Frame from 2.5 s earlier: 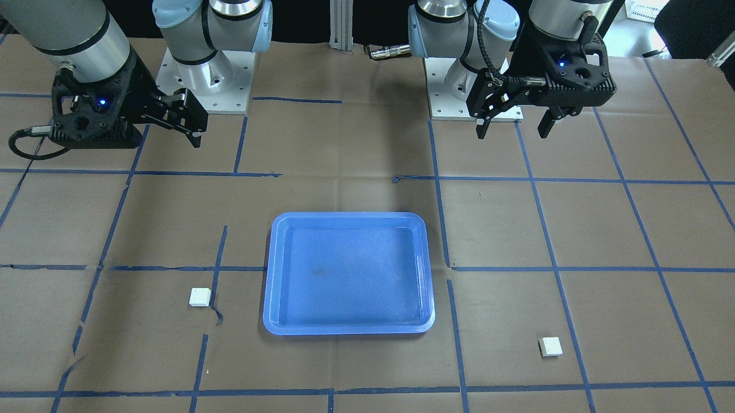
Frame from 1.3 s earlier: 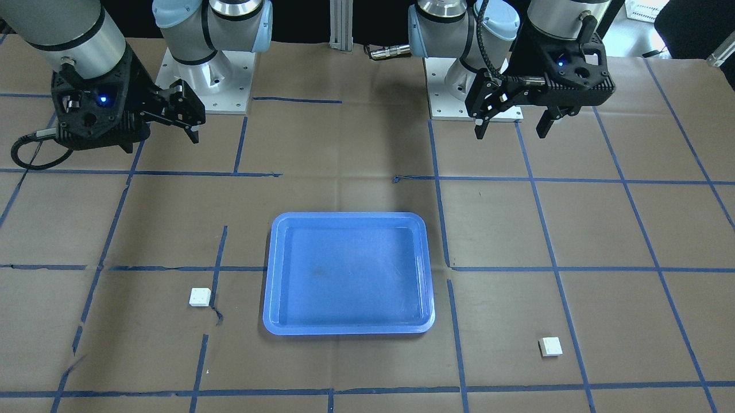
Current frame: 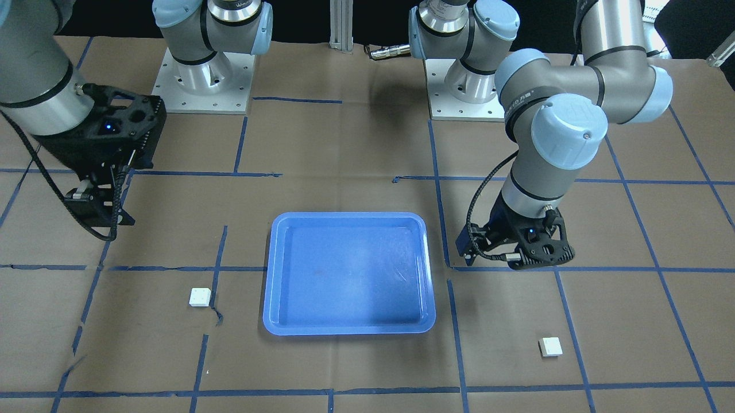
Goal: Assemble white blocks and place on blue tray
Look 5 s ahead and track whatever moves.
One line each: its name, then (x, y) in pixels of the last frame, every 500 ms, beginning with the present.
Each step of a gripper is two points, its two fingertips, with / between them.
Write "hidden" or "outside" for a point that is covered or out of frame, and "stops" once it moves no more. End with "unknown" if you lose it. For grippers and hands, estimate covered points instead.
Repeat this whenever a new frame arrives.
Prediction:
small white block: (200, 297) (200, 297) (200, 297) (200, 297) (200, 297) (200, 297) (200, 297) (200, 297) (197, 299) (191, 296) (189, 279)
small white block: (551, 346) (551, 346) (551, 346) (551, 346) (551, 346) (551, 346) (543, 341) (517, 325) (445, 294) (388, 272) (367, 267)
robot's left gripper: (514, 250)/(468, 256) (536, 321)/(487, 323) (581, 351)/(532, 356) (577, 338)/(534, 342) (569, 344)/(526, 345) (567, 345)/(531, 344) (562, 350)/(545, 350) (529, 328)/(511, 323) (441, 294)/(427, 283) (392, 280)/(386, 266) (363, 273)/(362, 259)
robot's right gripper: (148, 169)/(130, 221) (129, 198)/(120, 249) (158, 225)/(153, 273) (173, 254)/(167, 298) (190, 268)/(184, 310) (195, 275)/(189, 316) (196, 278)/(191, 315) (199, 285)/(195, 309) (197, 290)/(195, 306) (187, 291)/(184, 308) (186, 270)/(182, 286)

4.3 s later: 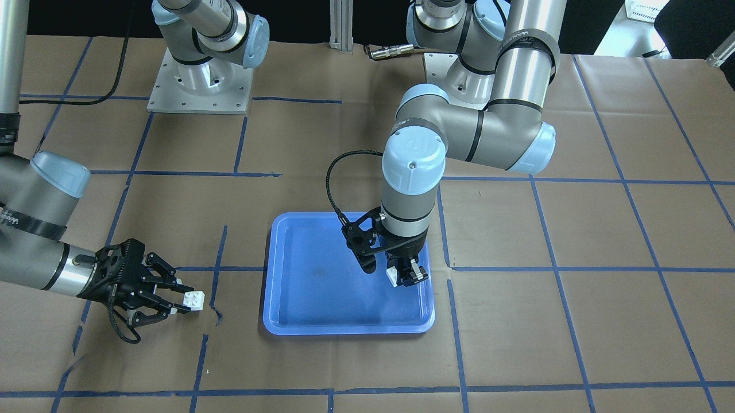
small white block: (194, 301) (186, 288) (196, 261) (200, 252) (215, 252) (257, 253) (299, 255) (314, 262) (329, 268) (337, 270) (340, 270)
small white block: (397, 275) (370, 266) (362, 269) stops
robot's left gripper: (402, 282)/(393, 268) (370, 274)/(369, 260) (359, 275)/(358, 261) (354, 282)/(353, 257) (358, 276)/(356, 237) (395, 244)/(385, 201) (442, 208)/(411, 170) (503, 171)/(448, 153) (532, 135)/(475, 133) (534, 127)/(477, 128) (535, 125)/(478, 126)
robot's right gripper: (192, 293)/(189, 309) (185, 280)/(181, 297) (193, 250)/(189, 266) (200, 245)/(195, 261) (204, 243)/(199, 259) (236, 240)/(233, 256) (296, 248)/(294, 264) (327, 255)/(326, 270) (331, 263)/(330, 278) (335, 263)/(334, 278) (338, 262)/(338, 277)

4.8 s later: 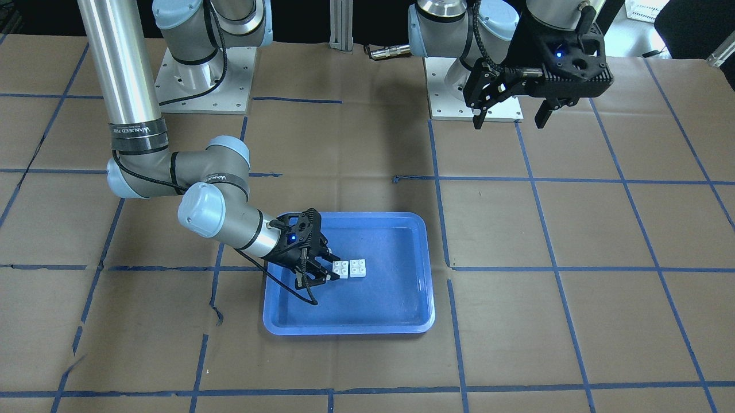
robot's right gripper: (338, 262)/(337, 277) (339, 262)/(338, 277) (339, 262)/(338, 276) (339, 261)/(338, 276) (340, 261)/(339, 276) (340, 261)/(339, 276) (340, 260)/(339, 277) (339, 259)/(339, 279) (340, 260)/(339, 280) (339, 260)/(338, 283) (334, 256)/(325, 296)

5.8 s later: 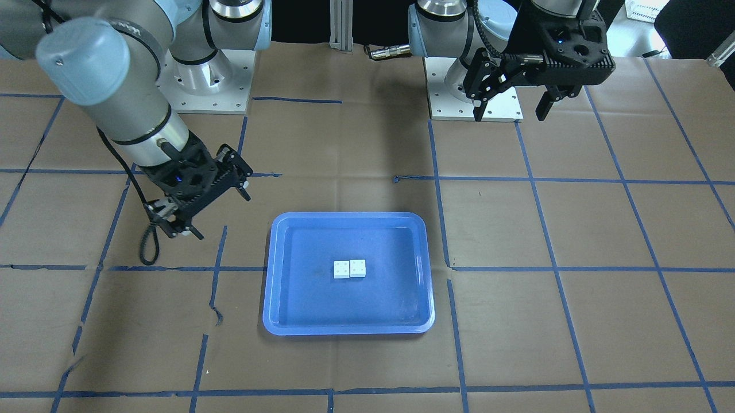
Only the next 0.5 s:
robot's right gripper: (247, 200)/(204, 234) (203, 165)/(143, 179)

